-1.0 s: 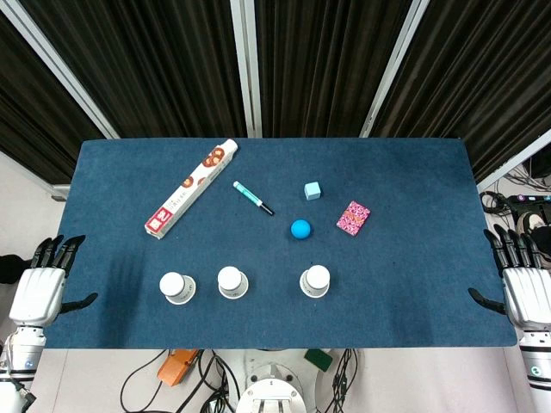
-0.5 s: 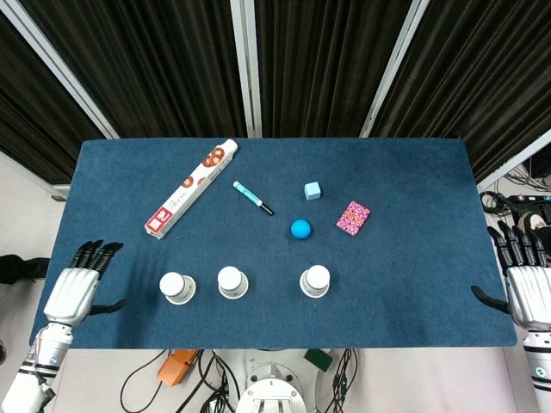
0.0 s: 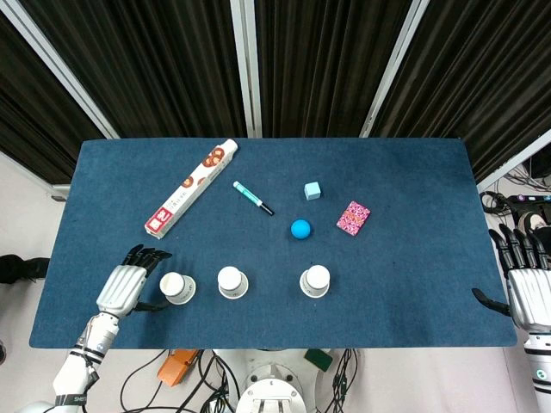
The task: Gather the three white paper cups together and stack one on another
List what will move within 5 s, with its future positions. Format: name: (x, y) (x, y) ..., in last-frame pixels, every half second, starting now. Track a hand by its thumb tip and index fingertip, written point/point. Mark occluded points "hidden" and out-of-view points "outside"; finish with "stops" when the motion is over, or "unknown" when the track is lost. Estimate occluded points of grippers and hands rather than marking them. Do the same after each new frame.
white paper cup: (177, 288) (177, 288) (181, 285) (184, 282) (198, 278) (202, 281) stops
white paper cup: (315, 281) (315, 281) (315, 281) (315, 281) (315, 281) (315, 281) (315, 281) (315, 281) (315, 281) (314, 281) (298, 275)
left robot hand: (167, 304)/(171, 255) (170, 303)/(171, 268) (175, 297)/(175, 269) (179, 293)/(177, 267) (191, 289)/(189, 262) (198, 292)/(195, 265) (196, 294)/(198, 262) (174, 295)/(173, 251) (143, 290)/(136, 239) (134, 291)/(125, 241) (131, 290)/(122, 240)
right robot hand: (473, 289)/(489, 230) (470, 289)/(486, 231) (471, 290)/(488, 231) (472, 290)/(489, 232) (474, 292)/(492, 233) (474, 292)/(492, 233) (471, 291)/(488, 233) (424, 297)/(423, 239) (356, 301)/(335, 252) (323, 291)/(303, 258) (306, 284)/(290, 259)

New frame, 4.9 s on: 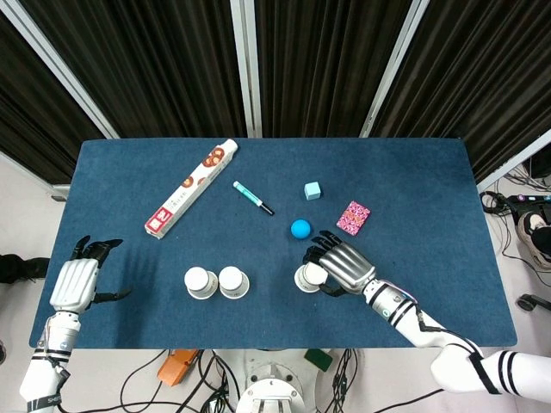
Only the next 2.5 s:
white paper cup: (311, 277) (244, 269) (209, 277) stops
left robot hand: (132, 290)/(123, 240) (128, 290)/(119, 240) (124, 291)/(114, 242) (123, 292)/(114, 243) (114, 289)/(103, 240) (100, 283)/(86, 235)
right robot hand: (319, 286)/(304, 261) (255, 277)/(234, 253) (217, 283)/(194, 262) (215, 285)/(184, 257) (263, 267)/(234, 227) (336, 238)/(318, 189)

